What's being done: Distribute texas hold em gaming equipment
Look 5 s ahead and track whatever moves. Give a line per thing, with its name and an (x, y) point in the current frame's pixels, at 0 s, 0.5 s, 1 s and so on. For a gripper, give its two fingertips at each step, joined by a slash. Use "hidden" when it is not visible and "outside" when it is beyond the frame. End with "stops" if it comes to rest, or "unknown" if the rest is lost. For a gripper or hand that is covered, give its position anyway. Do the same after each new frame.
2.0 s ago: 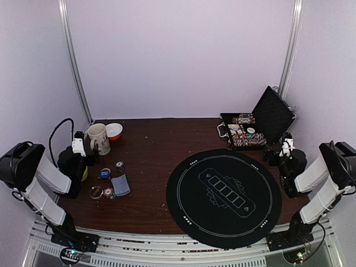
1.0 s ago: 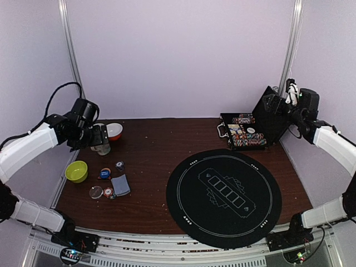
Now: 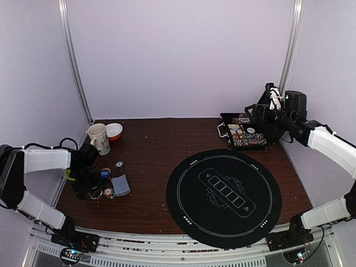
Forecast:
clear round dealer button: (96, 192) (94, 193) (91, 189) (103, 151) (131, 147) (160, 144) (183, 140) (240, 157) (250, 172) stops
left gripper: (100, 188)/(85, 197) (94, 190)/(90, 197) (91, 186)/(89, 191) (103, 148)/(101, 152) (132, 144)/(130, 150) (161, 142)/(160, 148) (173, 146)/(164, 158) (155, 138)/(146, 153) (150, 138)/(142, 153) (148, 138)/(140, 152) (125, 149)/(114, 154)
right gripper: (245, 108)/(251, 121) (245, 108)/(251, 121) (245, 105)/(251, 117) (230, 100)/(240, 112) (205, 116)/(211, 124) (180, 133)/(182, 138) (185, 136)/(185, 139) (241, 153)/(243, 156) (252, 168)/(253, 171) (257, 166)/(261, 174) (251, 144)/(254, 153)

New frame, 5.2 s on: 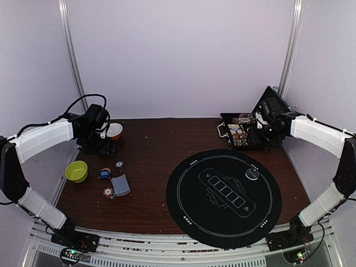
blue small blind button: (105, 174) (105, 174) (105, 174) (105, 174) (105, 174) (104, 174) (102, 167) (107, 152) (136, 151) (145, 153) (146, 156)
left gripper: (115, 154)/(102, 155) (109, 160)/(92, 161) (111, 166)/(95, 167) (110, 170)/(99, 171) (108, 171)/(101, 172) (106, 170)/(103, 173) (104, 163)/(101, 165) (110, 149)/(107, 151) (141, 150)/(138, 152) (151, 154)/(148, 156) (151, 155)/(148, 157)
right gripper: (248, 134)/(250, 144) (249, 136)/(252, 147) (250, 138)/(253, 149) (249, 138)/(252, 150) (248, 137)/(251, 150) (248, 137)/(251, 149) (246, 134)/(249, 147) (232, 130)/(234, 140) (193, 131)/(195, 136) (167, 140)/(173, 149) (155, 145)/(158, 154)

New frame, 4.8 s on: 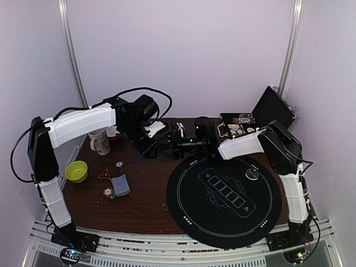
blue small blind button: (146, 156) (145, 155) (144, 158) (144, 159) (151, 158) (159, 149) (163, 136) (162, 137) (164, 140) (174, 153) (181, 166)
orange big blind button: hidden hidden hidden hidden (159, 155) (162, 147) (166, 134) (166, 135) (167, 138) (178, 151) (186, 164)
left gripper: (151, 155)/(149, 157) (150, 155)/(147, 157) (149, 157)/(146, 159) (148, 158)/(145, 161) (157, 148)/(151, 154) (161, 138)/(155, 145) (155, 136)/(154, 141) (159, 137)/(158, 140) (161, 140)/(161, 143) (171, 154)/(171, 156) (178, 166)/(178, 168)
right gripper: (159, 143)/(161, 152) (150, 148)/(154, 156) (147, 152)/(151, 159) (146, 155)/(148, 159) (154, 153)/(155, 155) (162, 142)/(163, 145) (165, 129)/(166, 131) (164, 130)/(165, 132) (165, 132)/(166, 135) (176, 147)/(177, 149) (184, 160)/(185, 162)

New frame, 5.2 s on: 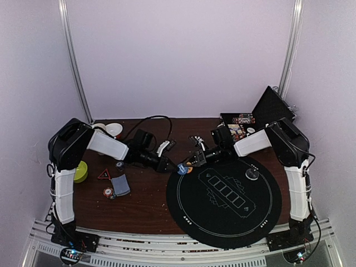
blue small blind button: (182, 169) (179, 170) (190, 182) (211, 218) (226, 228) (233, 232) (232, 235) stops
orange big blind button: (187, 167) (196, 167) (203, 161) (213, 155) (217, 157) (219, 158) (218, 159) (215, 161) (188, 179) (170, 189) (171, 188)
left gripper: (179, 169)/(178, 171) (176, 169)/(175, 171) (187, 181)/(186, 183) (207, 216)/(206, 218) (223, 226)/(222, 228) (230, 229)/(229, 232) (229, 232)/(227, 235) (221, 218)/(209, 226) (178, 172)/(166, 184) (142, 142)/(135, 155) (134, 148)/(127, 160)
right gripper: (186, 163)/(187, 165) (195, 163)/(196, 165) (202, 157)/(203, 159) (211, 150)/(213, 153) (215, 152)/(217, 155) (217, 153)/(219, 155) (217, 154)/(218, 156) (214, 157)/(215, 159) (186, 174)/(188, 176) (168, 185)/(170, 186) (175, 169)/(180, 174)

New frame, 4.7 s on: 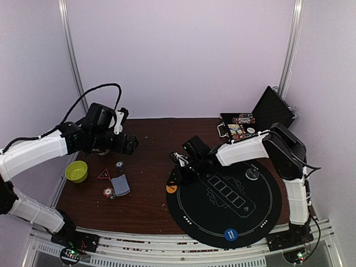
purple poker chip stack: (120, 166) (120, 166) (120, 166) (120, 166) (120, 166) (121, 167) (121, 167) hidden (175, 172) stops
left gripper: (138, 141)/(131, 154) (131, 152)/(124, 164) (122, 160)/(109, 166) (121, 162)/(105, 163) (126, 165)/(111, 164) (127, 169)/(116, 167) (126, 169)/(117, 167) (165, 164)/(158, 165) (179, 170)/(171, 172) (169, 152)/(161, 157) (121, 177)/(106, 177)
right gripper: (169, 184)/(171, 185) (180, 160)/(186, 168) (194, 153)/(202, 165) (207, 153)/(216, 166) (211, 153)/(220, 166) (210, 154)/(218, 168) (210, 154)/(219, 168) (227, 143)/(233, 156) (232, 142)/(238, 155) (231, 144)/(238, 157) (229, 145)/(236, 159)

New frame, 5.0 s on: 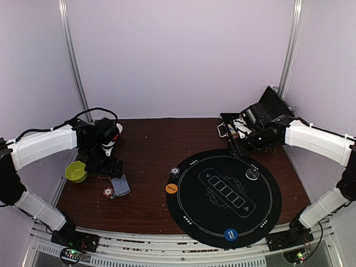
left gripper: (121, 177)/(106, 176) (118, 189)/(102, 187) (116, 197)/(101, 193) (115, 198)/(102, 194) (115, 198)/(103, 195) (114, 198)/(103, 195) (114, 198)/(103, 195) (115, 195)/(104, 193) (113, 190)/(102, 187) (139, 176)/(129, 174) (200, 214)/(190, 214)
right gripper: (229, 145)/(236, 159) (229, 146)/(235, 159) (229, 146)/(235, 159) (229, 145)/(235, 158) (228, 144)/(235, 158) (228, 144)/(234, 157) (228, 144)/(234, 157) (228, 142)/(234, 156) (228, 142)/(234, 156) (230, 141)/(236, 154) (241, 141)/(246, 154)

